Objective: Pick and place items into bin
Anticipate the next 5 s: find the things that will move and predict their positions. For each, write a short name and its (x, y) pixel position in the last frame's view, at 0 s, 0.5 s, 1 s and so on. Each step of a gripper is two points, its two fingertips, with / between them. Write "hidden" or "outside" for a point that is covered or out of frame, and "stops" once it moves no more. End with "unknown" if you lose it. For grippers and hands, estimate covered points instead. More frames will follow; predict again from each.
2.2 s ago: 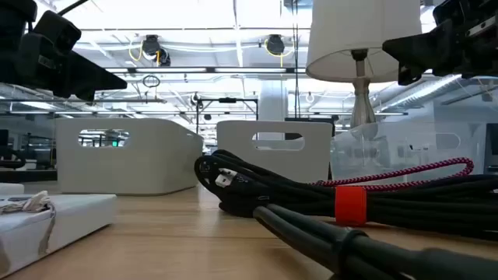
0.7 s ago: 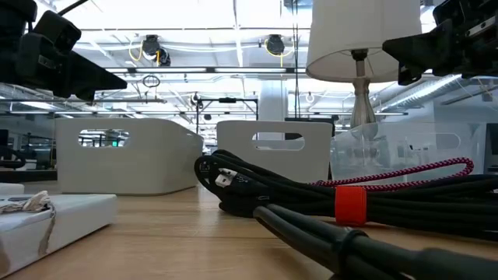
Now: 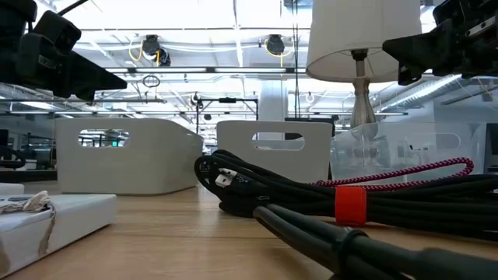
robot's right gripper: (385, 63)/(385, 63) (385, 63)/(385, 63) (385, 63)/(385, 63) (385, 63)/(385, 63) (387, 49)/(387, 49) (406, 5)/(392, 15) outside/(445, 24) outside outside outside outside

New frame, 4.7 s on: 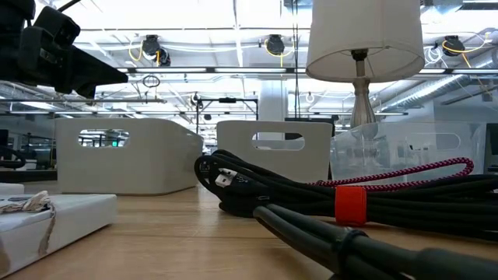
small black box with white label: hidden hidden hidden (398, 84) (395, 140) (400, 165) (402, 176) stops
robot's right gripper: outside outside outside/(495, 70) (395, 89)/(391, 90) (390, 150)/(385, 148) (397, 166)/(392, 164) (395, 169)/(389, 167) (383, 138)/(377, 138) (381, 23)/(363, 34) outside (481, 85)/(462, 89)

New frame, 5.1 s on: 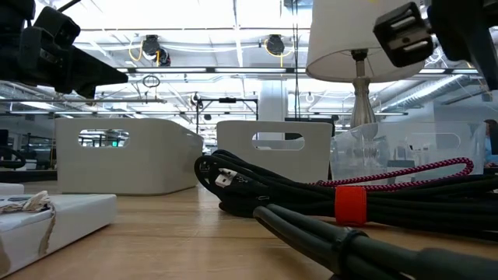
white plug adapter: hidden hidden hidden hidden (492, 79) (381, 20) (367, 102) (367, 136) (375, 158) (376, 162) (379, 173)
robot's right gripper: outside/(468, 97) outside/(444, 120) outside/(468, 184) outside/(474, 218) outside/(456, 107) (385, 32)/(373, 35) (370, 119)/(364, 117) (370, 134)/(365, 132) (369, 157)/(363, 153) (371, 158)/(364, 155) (378, 166)/(371, 163)

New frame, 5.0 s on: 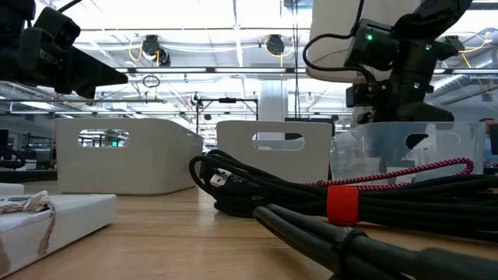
robot's left gripper: (128, 78)/(127, 77) (128, 78)/(127, 77) (128, 79)/(127, 78) (128, 78)/(127, 77) (128, 78)/(127, 77) (128, 78)/(127, 77) (128, 78)/(127, 77) (129, 70)/(128, 69) (127, 48)/(126, 44) (130, 52)/(128, 48) outside
robot's right gripper: (377, 165)/(370, 162) (377, 168)/(369, 165) (361, 130)/(355, 129) (363, 42)/(362, 42) (385, 42)/(385, 42) (388, 27)/(388, 27) (390, 32)/(390, 32) (390, 32)/(390, 32) (389, 35)/(388, 35) (389, 46)/(389, 46) (389, 38)/(389, 38)

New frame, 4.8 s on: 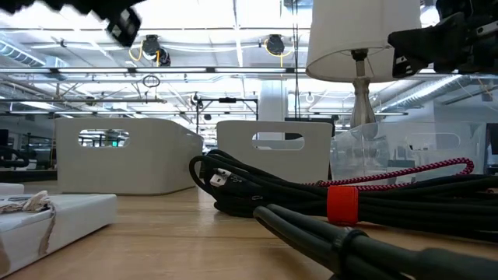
red and black braided cable: (387, 181) (387, 181) (387, 181) (387, 181) (389, 181) (371, 137) (348, 82) (325, 28) (273, 75) (265, 127) (267, 137)
black cable bundle with red strap: (351, 199) (351, 199) (351, 199) (351, 199) (349, 199) (345, 200) (342, 202) (338, 203) stops
robot's left gripper: outside (262, 4)/outside (359, 54)/(367, 18) (366, 139)/(376, 131) (348, 173)/(356, 175) (351, 199)/(362, 209) (365, 199)/(366, 200) (356, 22)/(356, 20) (267, 73)/(266, 74) (269, 136)/(267, 137) (277, 139)/(275, 140)
robot's right gripper: (389, 38)/(389, 38) (389, 39)/(389, 40) (389, 40)/(389, 40) (389, 41)/(389, 42) (389, 42)/(389, 42) (389, 44)/(389, 44) (389, 43)/(389, 43) (389, 44)/(389, 44) (388, 46)/(388, 46) stops

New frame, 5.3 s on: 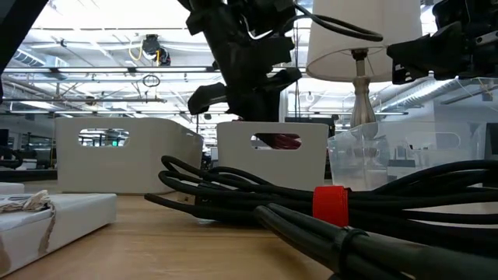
black cable bundle with red strap: (337, 204) (337, 204) (337, 204) (337, 204) (337, 204) (337, 204) (337, 203) (323, 163) (268, 21) (263, 77) (259, 123)
robot's left gripper: (277, 139)/(275, 140) (281, 137)/(272, 142) (292, 49)/(287, 52) outside (407, 35)/(410, 25) (389, 85)/(418, 43) (367, 217)/(387, 230) (358, 215)/(359, 217) (274, 1)/outside (259, 74)/(254, 77) (271, 130)/(267, 132)

